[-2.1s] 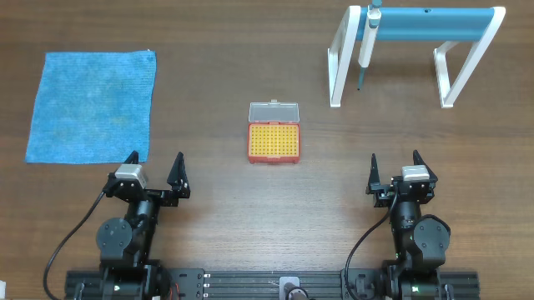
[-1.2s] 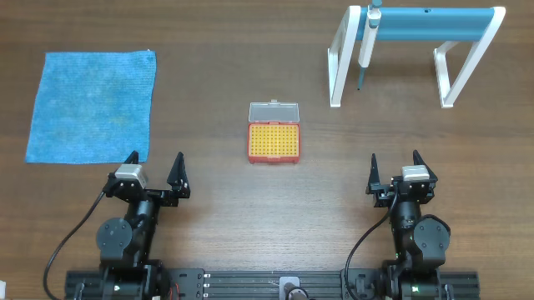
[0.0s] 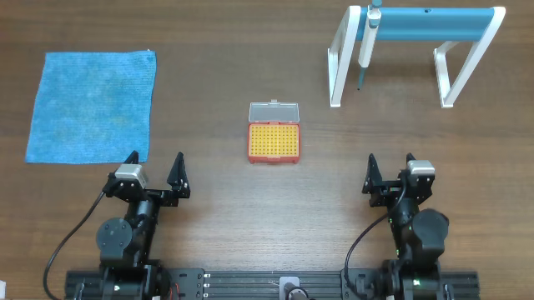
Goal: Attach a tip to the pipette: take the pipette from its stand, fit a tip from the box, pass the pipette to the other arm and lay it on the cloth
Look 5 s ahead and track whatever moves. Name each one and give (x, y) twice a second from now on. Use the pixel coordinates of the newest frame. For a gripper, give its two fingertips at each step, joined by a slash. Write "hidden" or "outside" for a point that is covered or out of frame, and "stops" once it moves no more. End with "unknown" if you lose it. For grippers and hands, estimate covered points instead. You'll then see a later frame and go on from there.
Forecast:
white and blue pipette: (369, 41) (369, 41) (369, 41) (369, 41) (369, 41) (379, 39) (384, 38) (349, 64) (304, 95) (276, 113) (276, 111)
robot's right gripper: (372, 154)/(405, 154) (361, 74)/(393, 75) (362, 54)/(394, 54) (361, 48)/(393, 48) (358, 43)/(390, 43) (371, 43)/(376, 43) (373, 43)/(377, 43) (323, 65)/(328, 62) (265, 115)/(268, 110) stops

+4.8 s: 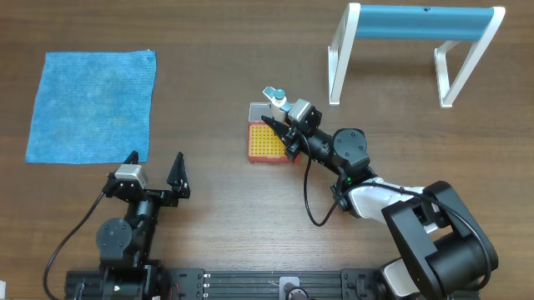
white and blue pipette: (277, 111) (275, 112) (273, 111) (271, 106) (268, 93) (265, 80) (264, 69) (263, 75) (262, 81) (242, 95) (191, 120)
yellow pipette tip: (272, 139) (272, 139) (272, 139) (272, 139) (271, 137) (270, 135) (266, 131) (264, 142) (262, 154) (248, 167) (214, 183)
robot's left gripper: (137, 148)/(178, 150) (137, 148)/(178, 150) (137, 148)/(178, 150) (137, 148)/(178, 150) (137, 148)/(178, 150) (137, 148)/(178, 150) (137, 148)/(178, 150) (181, 157)/(197, 160) (198, 117)/(200, 116) (272, 73)/(266, 99) (269, 86)/(268, 90)
robot's right gripper: (265, 112)/(268, 109) (263, 115)/(266, 111) (262, 116)/(265, 112) (260, 115)/(263, 112) (260, 114)/(263, 110) (250, 85)/(253, 80) (250, 83)/(253, 79) (252, 91)/(255, 87) (248, 97)/(251, 94) (244, 110)/(246, 107) (236, 125)/(246, 110)

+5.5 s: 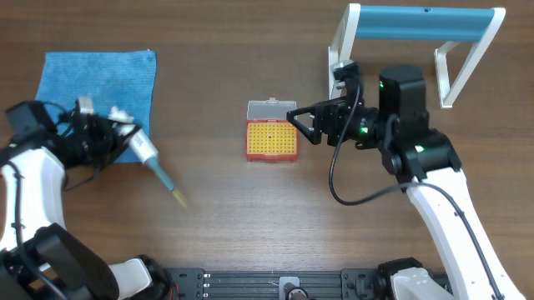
white and blue pipette: (141, 145) (115, 119) (88, 92) (88, 96) (90, 97) (85, 97) stops
yellow pipette tip: (180, 198) hidden hidden hidden hidden (81, 152) stops
robot's left gripper: (136, 124)/(138, 120) (35, 57)/(42, 56) (90, 71)/(96, 71) (89, 73)/(95, 73) (80, 79)/(113, 78) (33, 43)/(85, 42) (92, 220)/(149, 215) (80, 243)/(138, 231) (78, 143)/(139, 147) (133, 149)/(177, 152) (132, 147)/(177, 151)
robot's right gripper: (290, 113)/(312, 108) (285, 111)/(310, 110) (261, 119)/(289, 120) (261, 119)/(289, 120) (261, 119)/(288, 120) (278, 107)/(309, 105) (349, 152)/(390, 140) (386, 196)/(429, 188) (385, 206)/(427, 199) stops

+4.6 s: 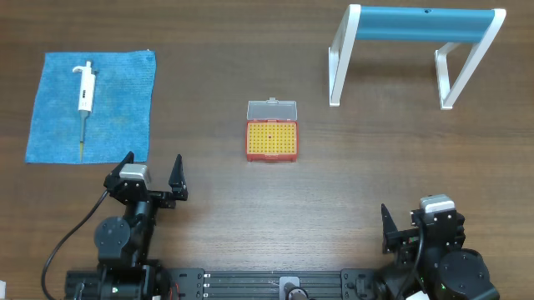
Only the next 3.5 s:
robot's right gripper: (385, 206)/(427, 199) (386, 206)/(428, 199) (399, 146)/(437, 151) (392, 152)/(429, 156) stops

